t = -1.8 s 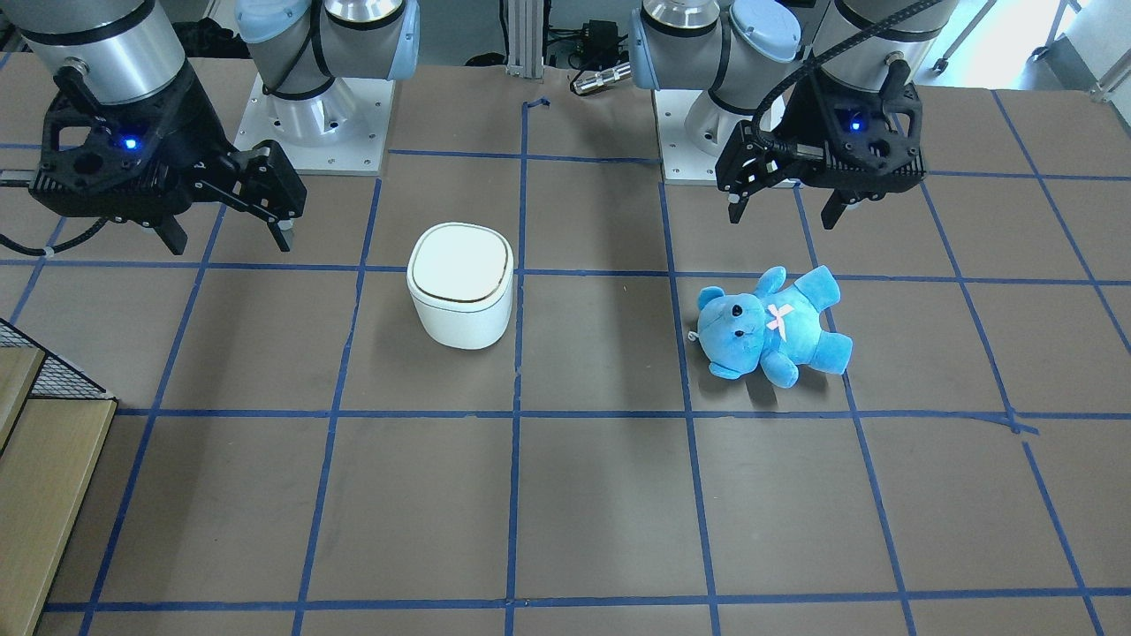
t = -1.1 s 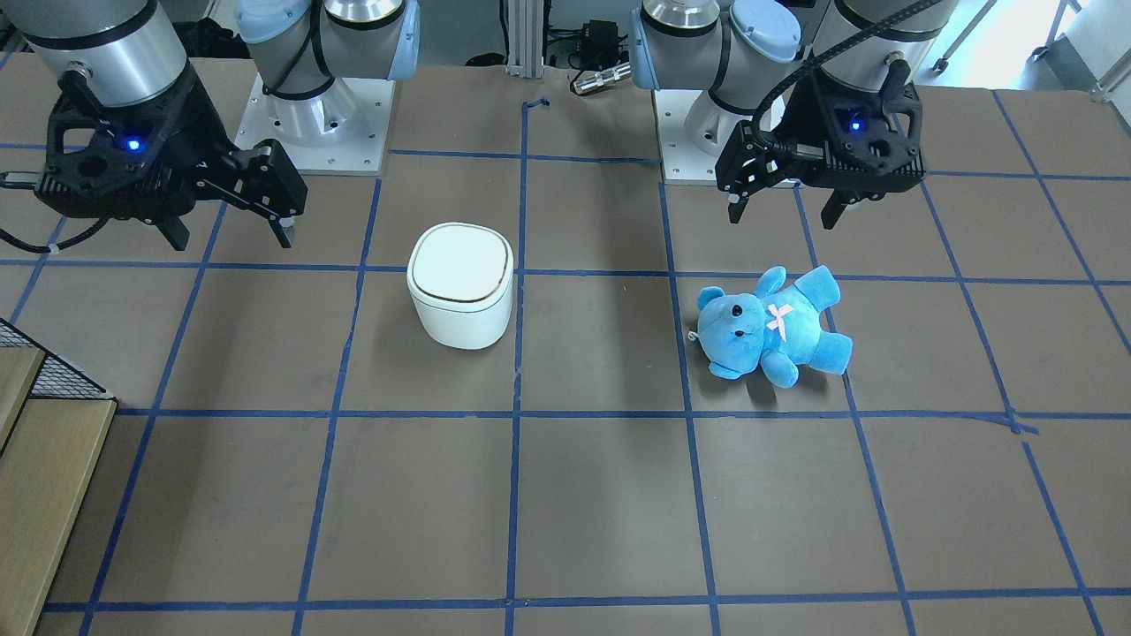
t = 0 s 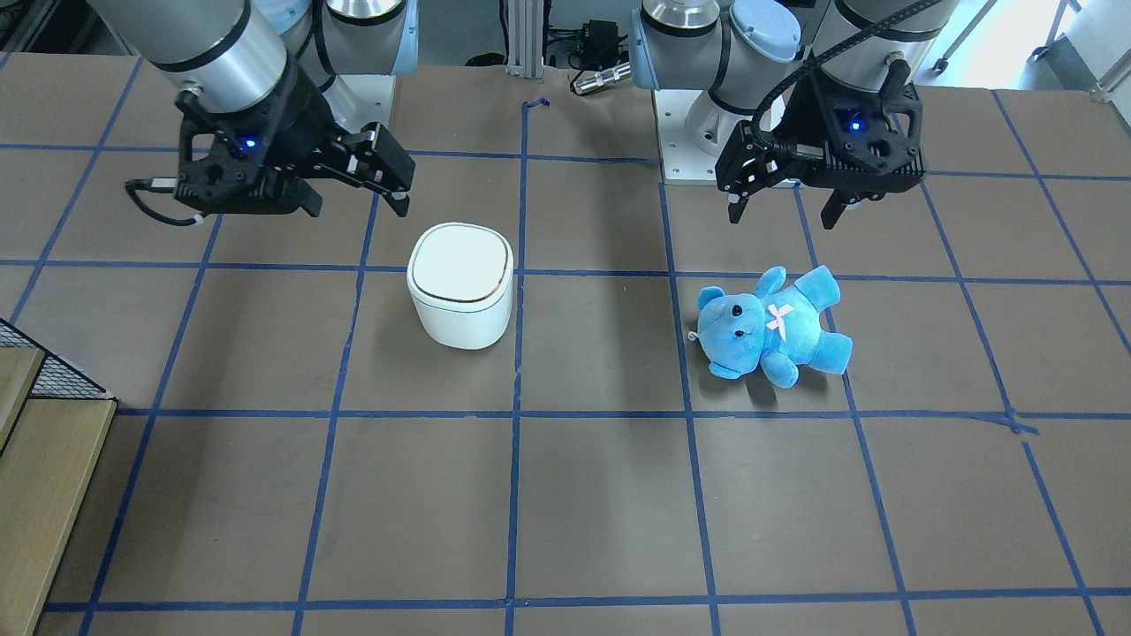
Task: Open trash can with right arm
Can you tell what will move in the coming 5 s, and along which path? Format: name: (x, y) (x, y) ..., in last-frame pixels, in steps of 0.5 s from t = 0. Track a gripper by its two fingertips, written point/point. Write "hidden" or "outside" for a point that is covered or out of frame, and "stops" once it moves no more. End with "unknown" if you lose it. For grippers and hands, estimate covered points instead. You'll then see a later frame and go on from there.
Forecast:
robot's right gripper: (399, 209)/(319, 208) (469, 208)/(396, 199) (450, 227)/(424, 221) (454, 242)/(454, 242) (444, 247)/(443, 247) (435, 249)/(435, 249) (435, 252)/(435, 252) (429, 246)/(429, 246) (417, 223)/(417, 223) (375, 236)/(321, 224) (333, 249)/(236, 244)

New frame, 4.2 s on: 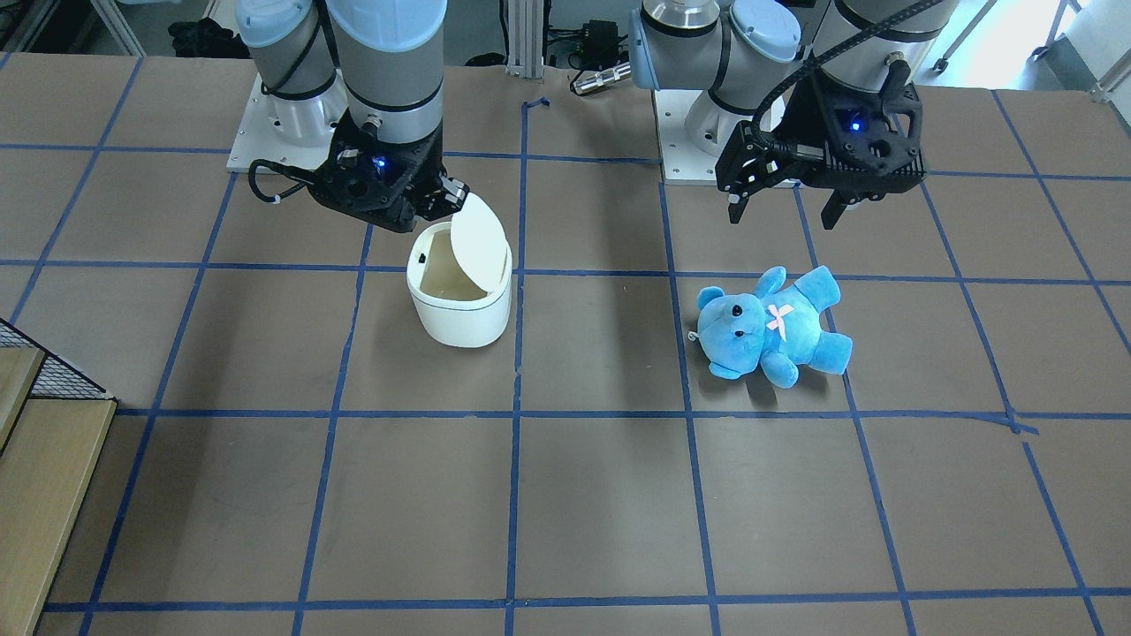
robot's right gripper: (394, 226)/(386, 224) (355, 239)/(268, 228) (314, 257)/(214, 257) (268, 259)/(165, 262) (254, 217)/(152, 214) (255, 228)/(152, 223) (262, 244)/(162, 240) (254, 247)/(153, 242) (255, 248)/(153, 243) (259, 257)/(160, 253) (249, 255)/(147, 250)

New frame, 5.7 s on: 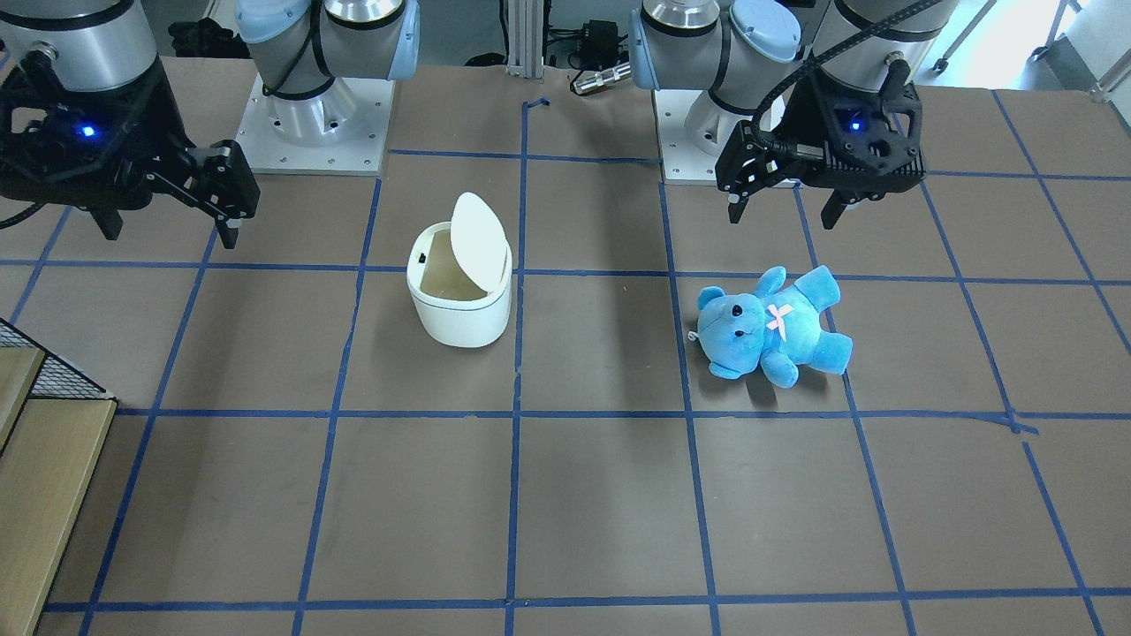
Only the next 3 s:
robot's right gripper: (227, 242)/(119, 232) (243, 244)/(138, 237) (281, 244)/(182, 245) (282, 244)/(184, 245) (276, 238)/(178, 236) (287, 236)/(191, 237) (285, 236)/(189, 236)

